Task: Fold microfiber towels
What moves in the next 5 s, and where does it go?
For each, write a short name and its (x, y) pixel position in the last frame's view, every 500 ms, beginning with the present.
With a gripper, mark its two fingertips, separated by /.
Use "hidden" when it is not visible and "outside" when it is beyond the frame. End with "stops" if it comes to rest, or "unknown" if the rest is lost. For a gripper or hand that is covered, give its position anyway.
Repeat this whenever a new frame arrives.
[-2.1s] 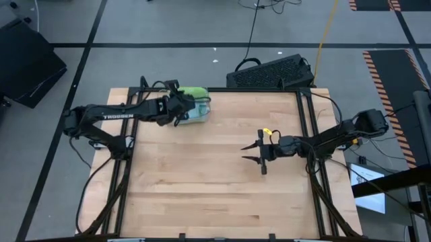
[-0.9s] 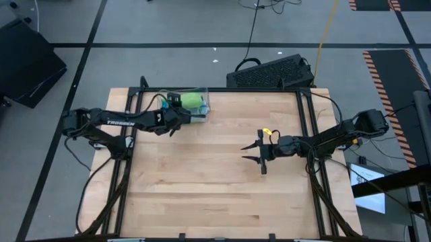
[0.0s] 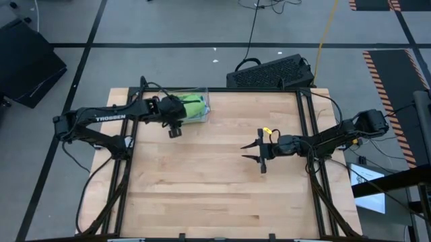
robot's left gripper: (181, 115)/(183, 122) (176, 117)/(177, 122) (173, 115)/(176, 121) (176, 108)/(181, 119) (177, 114)/(182, 121) (178, 115)/(179, 116) (176, 104)/(176, 104) (171, 107)/(172, 112) (172, 101)/(176, 112) (177, 106)/(178, 107) (182, 101)/(183, 102)

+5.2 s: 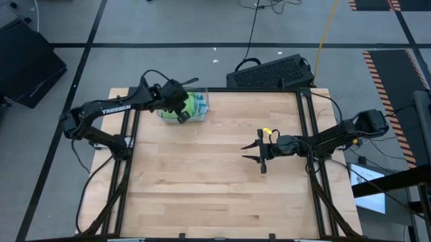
robot's left gripper: (185, 104)/(185, 104) (186, 111)/(186, 111) (167, 104)/(167, 104) (166, 103)/(166, 103) (175, 116)/(175, 116) (179, 135)/(179, 136) (179, 144)/(179, 145) (178, 144)/(179, 144) (175, 143)/(175, 143) (174, 144)/(174, 145) (171, 150)/(171, 150)
robot's right gripper: (241, 155)/(241, 149) (241, 155)/(241, 149) (242, 156)/(241, 149) (241, 155)/(241, 149) (246, 147)/(246, 146) (252, 146)/(252, 146) (257, 146)/(257, 146) (262, 147)/(262, 147) (267, 145)/(267, 145) stops

